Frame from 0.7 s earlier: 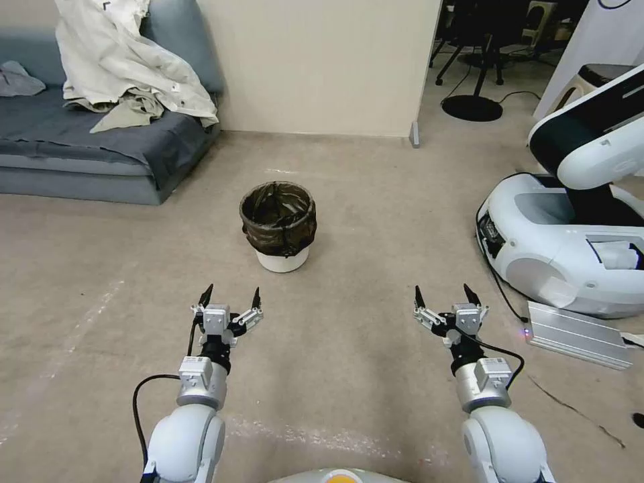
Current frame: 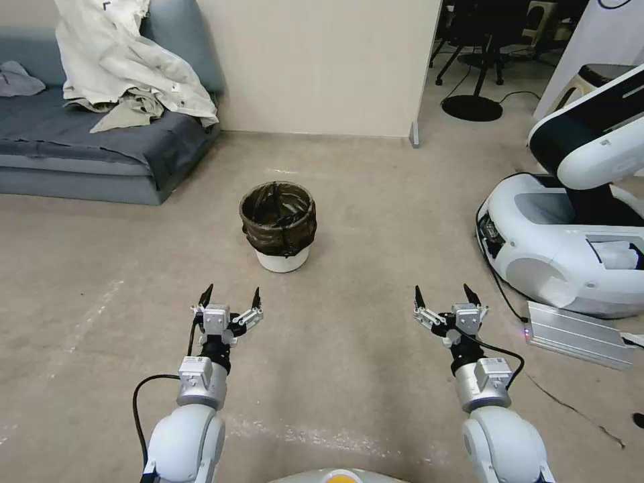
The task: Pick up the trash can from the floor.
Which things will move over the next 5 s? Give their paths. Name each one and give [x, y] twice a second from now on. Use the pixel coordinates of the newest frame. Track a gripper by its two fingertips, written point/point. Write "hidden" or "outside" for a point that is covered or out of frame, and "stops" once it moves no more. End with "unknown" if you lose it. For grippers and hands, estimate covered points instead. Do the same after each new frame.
white trash can with black liner: [279, 225] [280, 225] [281, 225] [282, 225] [285, 230] [288, 234] [292, 239] [290, 260] [289, 276] [289, 288] [289, 288]
robot's left gripper: [214, 283]/[260, 285] [211, 256]/[261, 251] [196, 261]/[246, 257] [197, 263]/[246, 258] [197, 265]/[246, 259] [195, 265]/[245, 260] [191, 262]/[241, 256] [188, 259]/[238, 254] [190, 258]/[240, 253] [194, 254]/[243, 249] [198, 249]/[245, 244]
robot's right gripper: [465, 284]/[418, 286] [480, 274]/[429, 275] [489, 265]/[435, 264] [488, 267]/[435, 266] [489, 267]/[436, 266] [486, 267]/[433, 267] [482, 267]/[429, 268] stops

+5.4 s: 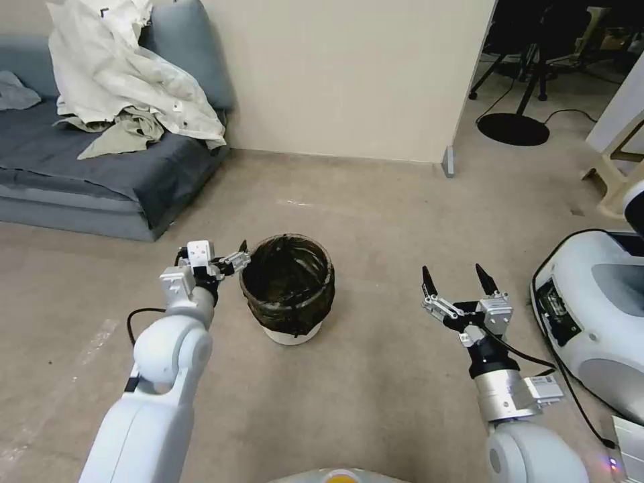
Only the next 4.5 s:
white trash can with black liner: [289, 288] [289, 288] [289, 288] [289, 288] [288, 290] [288, 297] [286, 288] [279, 285] [270, 269] [267, 252]
robot's left gripper: [202, 242]/[246, 238] [229, 254]/[268, 251] [233, 263]/[270, 261] [235, 270]/[270, 269] [237, 274]/[270, 274] [244, 278]/[258, 278] [244, 276]/[247, 275] [237, 273]/[239, 273] [227, 253]/[228, 253] [221, 237]/[222, 236]

